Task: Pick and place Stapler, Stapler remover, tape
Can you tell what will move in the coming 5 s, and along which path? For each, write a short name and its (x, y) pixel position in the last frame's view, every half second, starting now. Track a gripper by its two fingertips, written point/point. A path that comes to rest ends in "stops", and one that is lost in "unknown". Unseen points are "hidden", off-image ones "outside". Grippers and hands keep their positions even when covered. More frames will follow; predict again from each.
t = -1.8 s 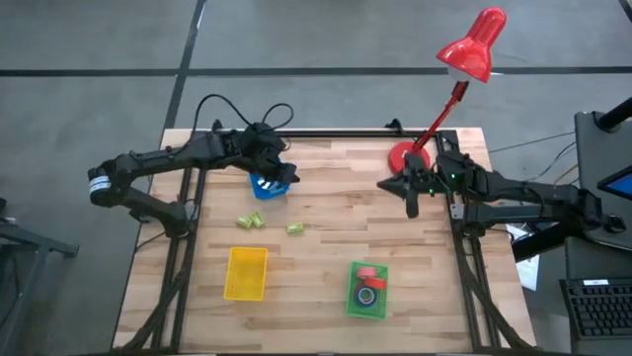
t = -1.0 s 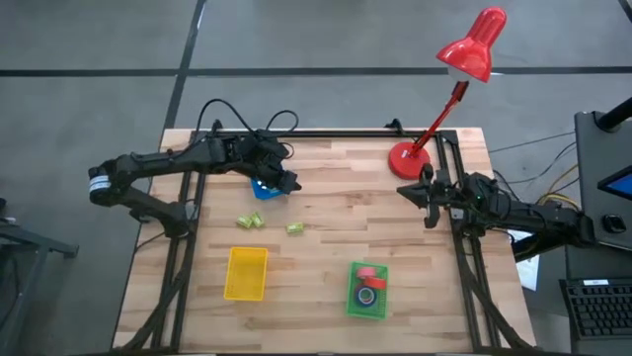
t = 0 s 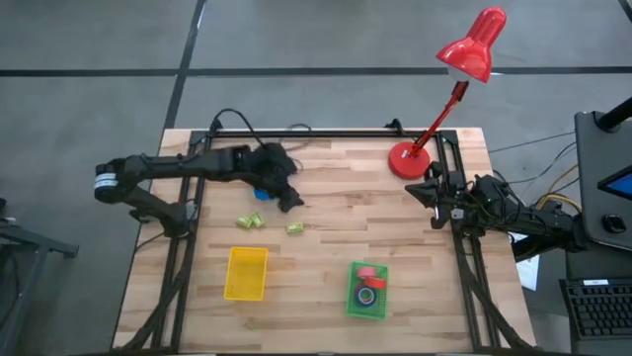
robot's left gripper: (298, 196)/(304, 203) (295, 211)/(298, 224) (295, 218)/(297, 231) (297, 219)/(299, 232) (297, 220)/(298, 233) (297, 223)/(298, 229) (281, 224)/(282, 231) (253, 248)/(253, 255) (244, 258)/(244, 266) (246, 260)/(247, 268) (248, 253)/(248, 267)

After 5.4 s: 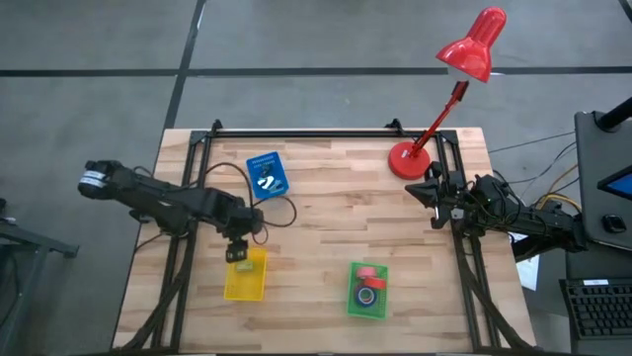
small green stapler: hidden (244, 222) (244, 222) hidden hidden hidden hidden hidden hidden (253, 267) (258, 270)
robot's left gripper: (245, 232)/(246, 247) (244, 217)/(245, 234) (247, 213)/(246, 232) (247, 214)/(246, 233) (247, 218)/(246, 231) (247, 220)/(246, 227) (245, 222)/(245, 230) (252, 229)/(252, 236) (252, 260)/(250, 268) (246, 261)/(245, 270) (248, 254)/(245, 270)

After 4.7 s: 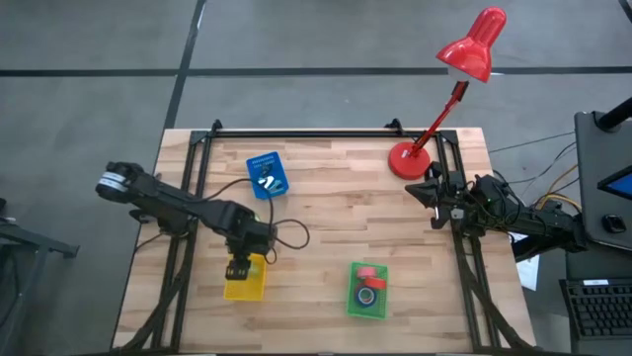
small green stapler: (257, 220) hidden hidden hidden hidden hidden hidden hidden hidden (251, 274) (250, 276)
robot's left gripper: (248, 257)/(245, 270) (251, 243)/(247, 259) (261, 219)/(256, 234) (264, 219)/(258, 233) (262, 214)/(256, 228) (261, 216)/(255, 229) (261, 219)/(259, 226) (260, 218)/(258, 226) (255, 251)/(253, 258) (246, 262)/(245, 270) (254, 259)/(253, 272)

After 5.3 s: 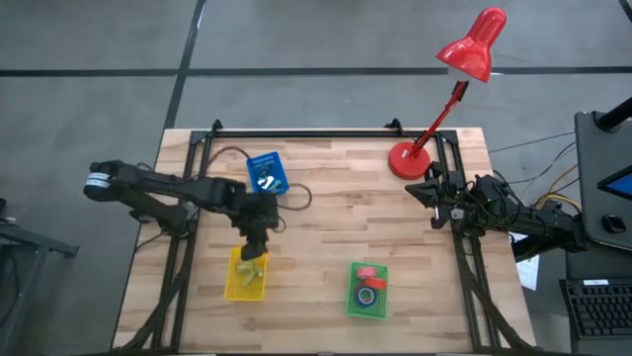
robot's left gripper: (267, 241)/(267, 253) (284, 207)/(284, 208) (240, 176)/(241, 177) (253, 192)/(253, 193) (248, 198)/(248, 200) (248, 203)/(248, 205) stops

